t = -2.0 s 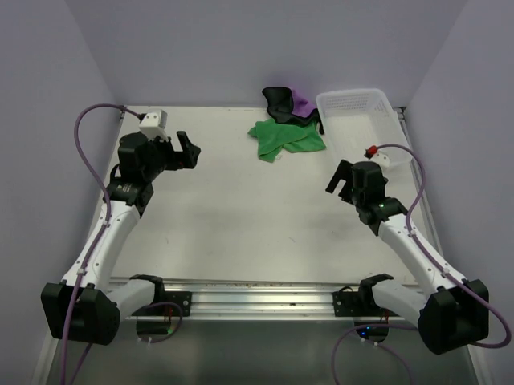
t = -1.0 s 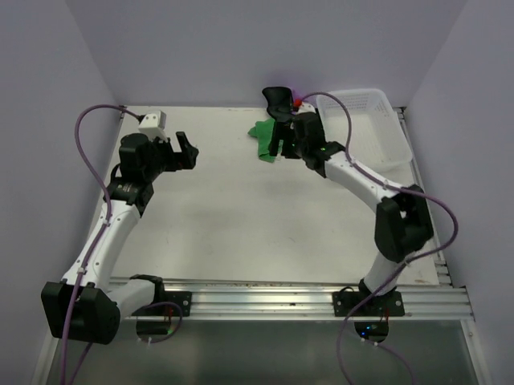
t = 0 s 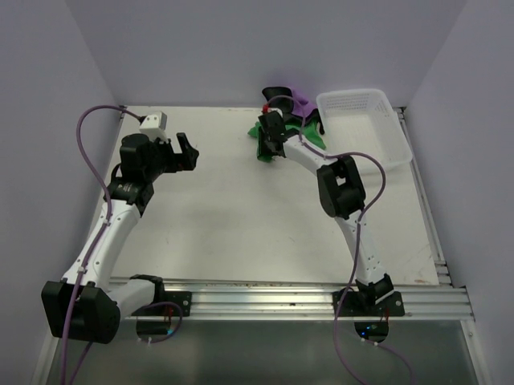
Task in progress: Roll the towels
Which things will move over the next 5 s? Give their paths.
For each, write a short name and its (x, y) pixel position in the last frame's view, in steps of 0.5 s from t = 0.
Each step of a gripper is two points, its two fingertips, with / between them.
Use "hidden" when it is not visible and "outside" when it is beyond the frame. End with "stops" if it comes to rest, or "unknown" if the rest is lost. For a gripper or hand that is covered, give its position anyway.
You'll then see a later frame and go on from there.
green towel: (285, 138) (279, 153) (248, 197) stops
purple and black towel: (292, 107) (287, 114) (264, 148) stops
robot's left gripper: (171, 152)/(197, 152) (167, 152)/(194, 151) (158, 151)/(186, 148) (159, 151)/(187, 148) (170, 154)/(196, 152) (174, 155)/(199, 153) (177, 156)/(202, 154) (179, 157)/(204, 155) stops
robot's right gripper: (263, 153)/(269, 153) (253, 183)/(254, 182) (212, 238)/(223, 232) (241, 177)/(259, 174) (258, 168)/(274, 165) (271, 160)/(271, 160) (267, 120)/(278, 119) (260, 166)/(272, 165) (260, 158)/(273, 156) (261, 148)/(274, 147) (267, 146)/(268, 146)

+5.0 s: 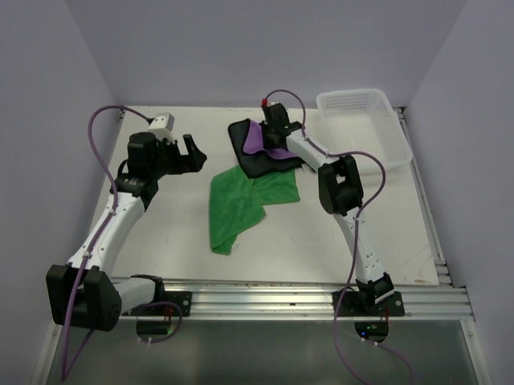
green towel: (246, 200) (254, 182) (261, 170) (261, 171) (261, 171) (261, 174) (260, 190) (255, 203) stops
purple and black towel: (264, 150) (276, 136) (288, 132) (288, 134) (288, 134) (287, 135) (282, 143) (274, 153) (271, 149) (274, 138) (282, 132)
robot's left gripper: (181, 157)/(205, 156) (181, 157)/(205, 157) (181, 158)/(206, 157) (183, 159)/(207, 158) (186, 159)/(209, 159) (222, 191)/(241, 193) (232, 204)/(232, 204) (235, 222)/(235, 222) (229, 230)/(229, 230) (226, 233)/(226, 233) (226, 237)/(226, 237)
robot's right gripper: (267, 146)/(268, 145) (278, 117)/(279, 117) (284, 110)/(284, 110) (284, 120)/(297, 123) (294, 144)/(302, 144) (292, 144)/(301, 145) (289, 144)/(302, 145) (280, 161)/(291, 160) (289, 160)/(289, 160) (288, 104)/(288, 104) (278, 120)/(299, 121)

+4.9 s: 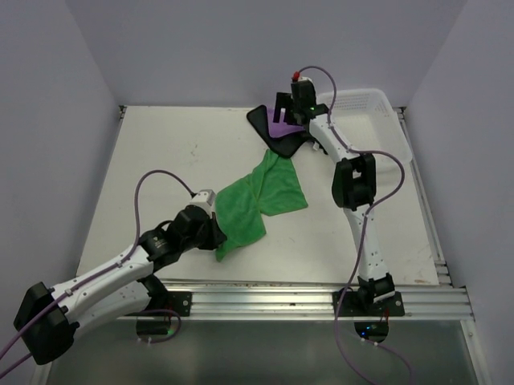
green towel: (256, 201) (256, 203) (256, 204) (256, 204) (256, 204) (257, 204) (257, 205) (259, 208) (254, 210) (256, 215) (261, 220)
robot's left gripper: (226, 237)/(226, 237) (226, 234)/(226, 234) (211, 233)/(225, 232) (241, 221)/(254, 224) (265, 230)/(273, 233) (272, 227)/(276, 229) (251, 227)/(251, 227) (213, 212)/(213, 212) (201, 218)/(201, 218) (199, 222)/(199, 222) (206, 222)/(206, 222)
robot's right gripper: (277, 118)/(298, 120) (293, 134)/(302, 134) (298, 204)/(308, 204) (301, 209)/(311, 209) (307, 218)/(318, 219) (307, 220)/(318, 221) (307, 218)/(318, 219) (289, 190)/(293, 190) (284, 195)/(287, 195) (293, 211)/(298, 211) (270, 166)/(283, 166)

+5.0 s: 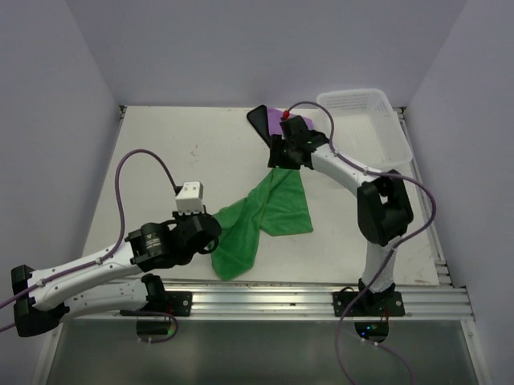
green towel: (261, 221) (260, 222) (258, 216) (253, 209) (247, 222) (245, 227) (245, 227) (245, 227) (245, 227) (245, 223) (247, 195)
robot's left gripper: (206, 222)/(206, 222) (210, 224)/(210, 224) (224, 220)/(224, 220) (187, 186)/(187, 186) (173, 192)/(173, 192) (177, 188)/(177, 188) (180, 189)/(180, 189) (180, 190)/(180, 190) (180, 190)/(180, 190) (177, 189)/(177, 189) (158, 177)/(158, 177)
robot's right gripper: (270, 166)/(283, 166) (278, 179)/(285, 179) (276, 166)/(276, 166) (298, 165)/(298, 165) (309, 224)/(327, 225) (287, 195)/(296, 194) (272, 199)/(282, 194) (271, 203)/(278, 199) (276, 210)/(279, 207) (284, 189)/(284, 189) (322, 155)/(322, 155)

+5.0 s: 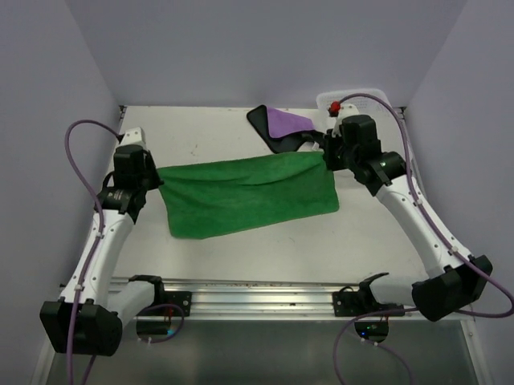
green towel: (247, 193) (247, 191) (244, 209) (247, 216) (252, 209) (254, 207) (254, 213) (253, 217) (253, 220) (254, 223) (254, 225)
robot's left gripper: (154, 174)/(154, 174) (140, 167)/(140, 167) (131, 186)/(131, 186) (148, 186)/(148, 186) (160, 177)/(160, 177) (165, 178)/(165, 178) (164, 187)/(164, 187) (157, 193)/(157, 193) (159, 202)/(159, 202) (160, 211)/(160, 211) (161, 219)/(161, 219)
robot's right gripper: (325, 156)/(326, 156) (344, 164)/(344, 164) (352, 190)/(352, 190) (340, 182)/(340, 182) (333, 166)/(333, 166) (333, 170)/(333, 170) (336, 181)/(336, 181) (337, 192)/(337, 192) (338, 197)/(338, 197) (340, 206)/(340, 206) (339, 217)/(339, 217)

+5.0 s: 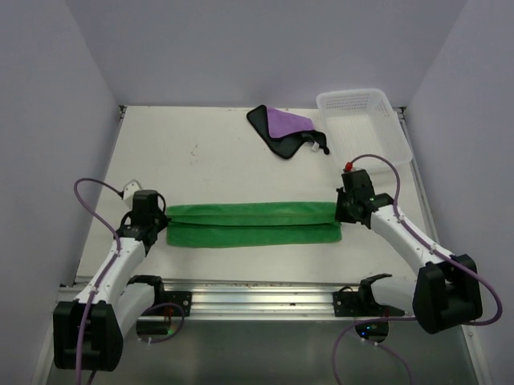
robot's left gripper: (161, 218)/(161, 218) (163, 221)/(163, 221) (166, 222)/(166, 222) (167, 223)/(167, 223) (160, 227)/(167, 220) (157, 203)/(169, 195) (162, 205)/(173, 198) (162, 204)/(174, 196) (162, 206)/(175, 199) (165, 215)/(175, 209) (170, 210)/(170, 210)
robot's right gripper: (339, 217)/(339, 217) (334, 223)/(335, 223) (331, 226)/(340, 227) (316, 212)/(323, 212) (305, 202)/(312, 202) (324, 192)/(332, 194) (333, 201)/(343, 205) (334, 204)/(341, 207) (334, 205)/(334, 205) stops

